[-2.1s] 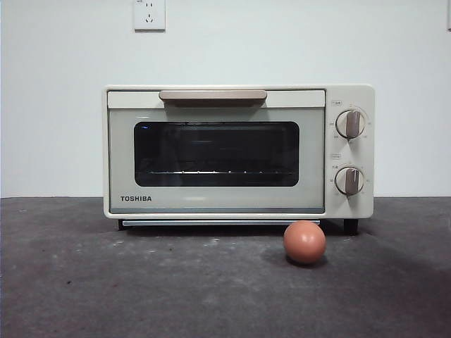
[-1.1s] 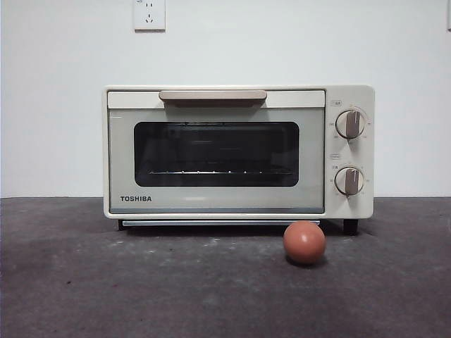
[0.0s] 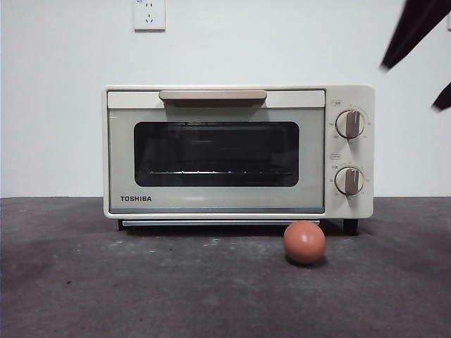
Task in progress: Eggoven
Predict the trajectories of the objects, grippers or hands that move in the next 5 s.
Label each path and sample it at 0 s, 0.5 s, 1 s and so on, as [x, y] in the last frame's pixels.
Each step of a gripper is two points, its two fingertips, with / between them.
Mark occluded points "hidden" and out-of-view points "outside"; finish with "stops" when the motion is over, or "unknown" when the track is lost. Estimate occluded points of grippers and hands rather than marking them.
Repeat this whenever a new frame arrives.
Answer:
brown egg: [304, 242] [304, 242] [305, 242] [307, 243] [310, 205] [377, 59] [414, 23] [426, 10] [432, 6] [430, 4] [415, 18]
toaster oven door: [216, 151] [216, 151] [216, 151] [216, 151] [216, 151] [216, 151] [216, 151] [216, 151] [216, 151] [214, 156] [210, 222]
left gripper: outside outside outside outside outside [99, 47]/[104, 41] [161, 58]/[165, 53] [189, 74]/[193, 70] [205, 90]/[209, 86] [236, 116]/[242, 111] [237, 97]/[244, 91]
right gripper: [384, 68]/[435, 108] [287, 195]/[344, 208] [273, 236]/[328, 247] [279, 250]/[328, 252] [280, 210]/[329, 213] [338, 65]/[398, 73] [372, 28]/[437, 39] [385, 15]/[449, 27] [391, 11]/[450, 22] [390, 8]/[450, 19] [373, 23]/[439, 34]

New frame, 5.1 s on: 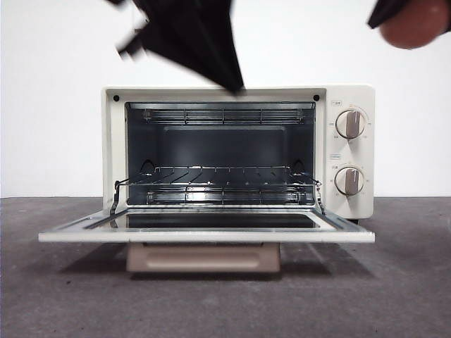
brown egg: [413, 20] [305, 98] [275, 142] [279, 162] [275, 165] [275, 165] [275, 165] [275, 165] [275, 165] [275, 164] [276, 161]
toaster oven door: [210, 232] [210, 232] [210, 232] [210, 232] [210, 232] [210, 232] [210, 232] [210, 232] [210, 232] [210, 228] [211, 217]
left gripper: [236, 94]/[243, 88] outside outside outside outside outside outside outside [52, 178]/[57, 172] [69, 240]/[74, 234] [85, 242]/[90, 235]
right gripper: [371, 25]/[437, 36] [275, 100]/[323, 109] [250, 143]/[292, 148] [256, 163]/[295, 167] [252, 166]/[291, 169] [251, 166]/[292, 171] [252, 147]/[291, 157] outside outside outside outside

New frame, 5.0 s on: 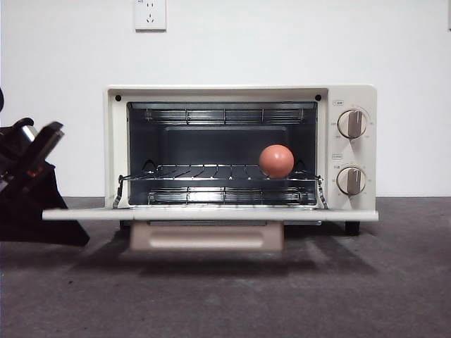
brown egg: [276, 161] [271, 151] [268, 158] stops
toaster oven door: [211, 220] [215, 157] [217, 151] stops
left gripper: [84, 245]/[89, 239] [110, 169]/[113, 164] [110, 117]/[112, 112] [71, 50]/[75, 44] [29, 9]/[33, 3] outside outside outside outside outside outside
right gripper: outside outside outside outside [378, 16]/[389, 25] [374, 29]/[379, 36] stops

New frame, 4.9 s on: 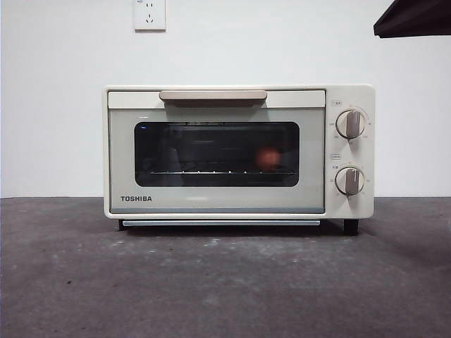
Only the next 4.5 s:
right gripper: [374, 29]/[379, 36] [375, 28]/[380, 35] [420, 0]/[426, 6] outside outside outside outside outside outside outside

